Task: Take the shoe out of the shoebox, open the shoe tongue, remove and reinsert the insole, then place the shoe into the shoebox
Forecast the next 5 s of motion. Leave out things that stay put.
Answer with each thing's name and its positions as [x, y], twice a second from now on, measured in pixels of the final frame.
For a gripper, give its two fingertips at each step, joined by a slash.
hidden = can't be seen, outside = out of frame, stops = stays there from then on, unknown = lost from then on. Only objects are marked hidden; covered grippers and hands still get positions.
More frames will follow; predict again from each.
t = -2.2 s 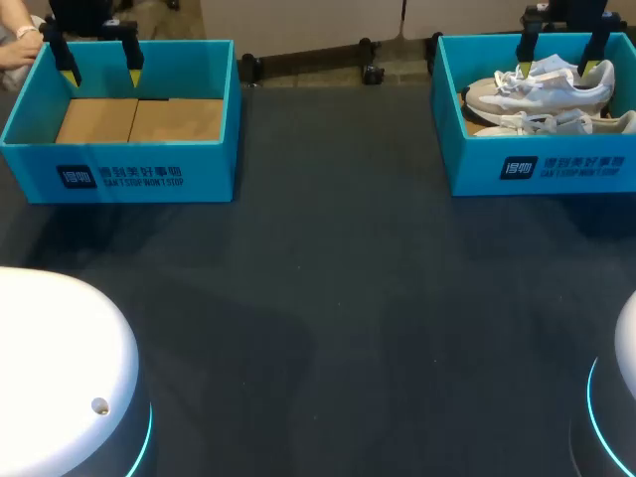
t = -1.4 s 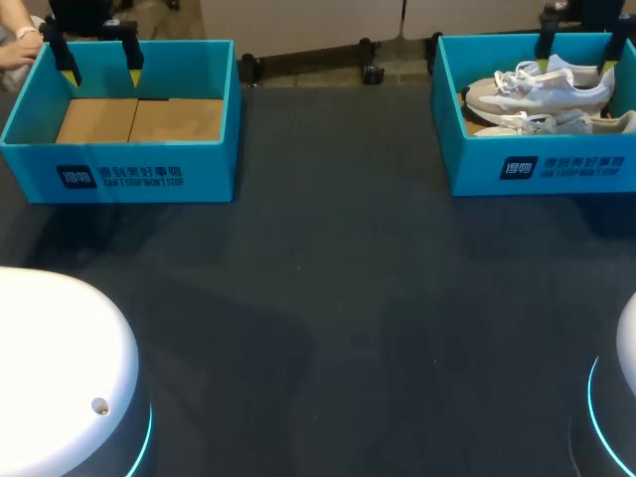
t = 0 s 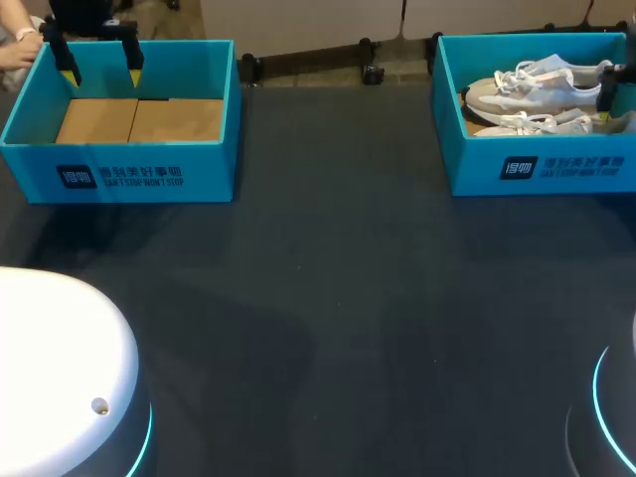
white sneaker: [558, 137] [558, 137] [558, 137] [558, 137] [556, 134] [554, 116] [551, 90] [545, 64] [527, 59] [495, 80] [458, 114]
robot's right gripper: [606, 122]/outside [607, 130]/outside [613, 137]/outside [615, 143]/outside [626, 144]/[634, 143] [631, 120]/outside [634, 83]/outside outside [617, 46]/[624, 44] [591, 66]/[599, 65] [548, 104]/[556, 102]

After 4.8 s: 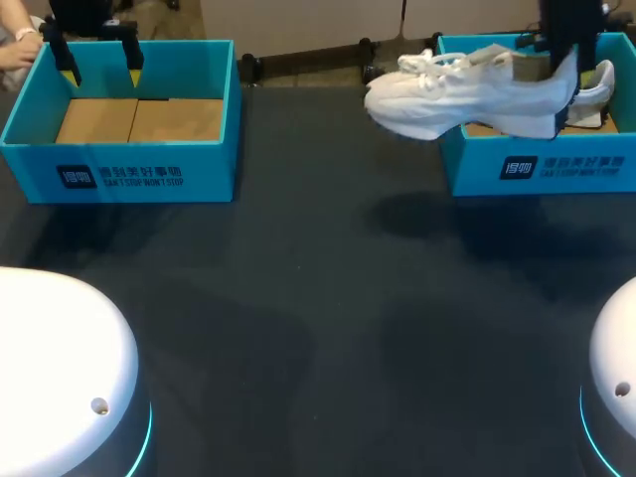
white sneaker: [474, 96] [433, 140] [397, 204] [375, 239] [352, 273] [338, 296] [337, 301] [336, 305] stops
robot's right gripper: [569, 88]/[577, 86] [536, 132]/[544, 130] [507, 194]/[515, 193] [476, 230]/[485, 228] [455, 260]/[462, 258] [432, 282]/[438, 281] [426, 298]/[432, 296] [406, 296]/[442, 288] [389, 271]/[441, 246] [393, 269]/[432, 224] [399, 271]/[432, 223]

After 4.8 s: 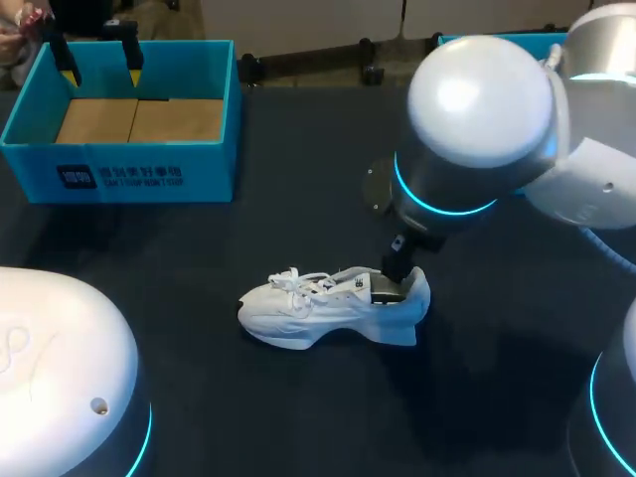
robot's right gripper: [398, 272]/[431, 223] [405, 266]/[433, 216] [433, 266]/[449, 216] [471, 278]/[478, 227] [490, 295]/[486, 243] [500, 299]/[492, 247] [502, 302]/[496, 250] [496, 313]/[491, 263] [487, 323]/[483, 275] stops

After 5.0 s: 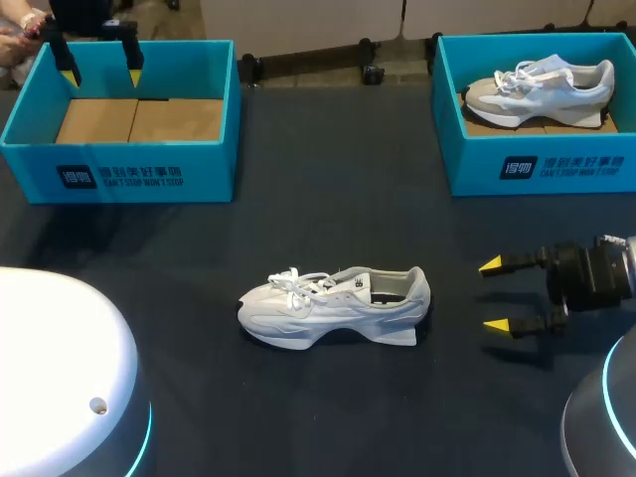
robot's left gripper: [82, 83]/[133, 82] [82, 83]/[133, 82] [82, 83]/[133, 82] [82, 83]/[133, 82] [82, 83]/[133, 82] [82, 83]/[133, 82] [82, 83]/[133, 82] [82, 83]/[133, 82] [82, 83]/[133, 82] [82, 83]/[133, 82] [100, 100]/[154, 96]
robot's right gripper: [485, 324]/[481, 277] [484, 324]/[481, 277] [455, 326]/[457, 278] [428, 327]/[432, 280] [408, 326]/[411, 280] [396, 331]/[397, 285] [392, 332]/[393, 293] [393, 327]/[392, 288] stops

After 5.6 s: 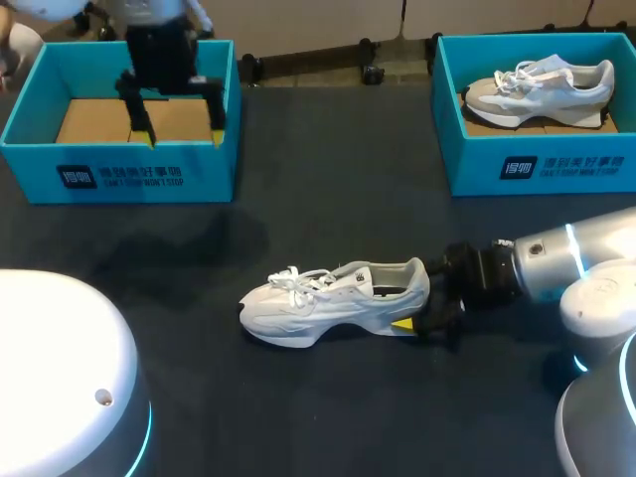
robot's left gripper: [158, 145]/[214, 143] [210, 180]/[268, 179] [254, 220]/[311, 223] [289, 243]/[344, 251] [308, 256]/[363, 262] [311, 263]/[366, 269] [317, 272]/[371, 280] [321, 274]/[375, 280] [325, 283]/[377, 290] [309, 282]/[360, 290] [317, 279]/[349, 284]

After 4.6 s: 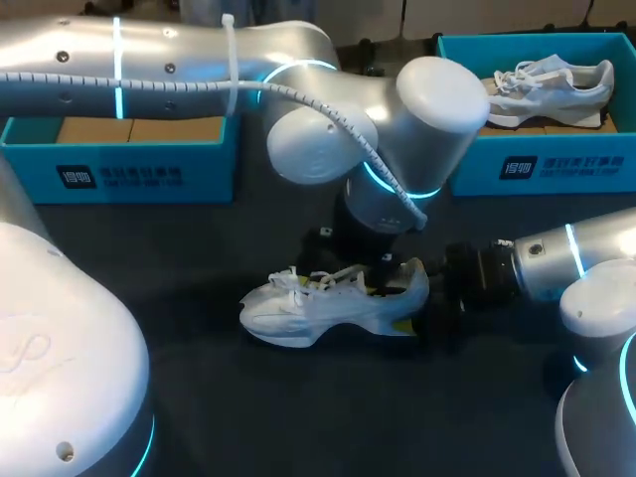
robot's left gripper: [305, 281]/[356, 289] [323, 279]/[345, 283] [323, 276]/[325, 277] [305, 276]/[308, 276] [286, 280]/[289, 280] [269, 289]/[272, 290] [248, 304]/[264, 305] [226, 299]/[279, 303] [245, 251]/[296, 272] [260, 208]/[296, 246] [295, 202]/[305, 247]

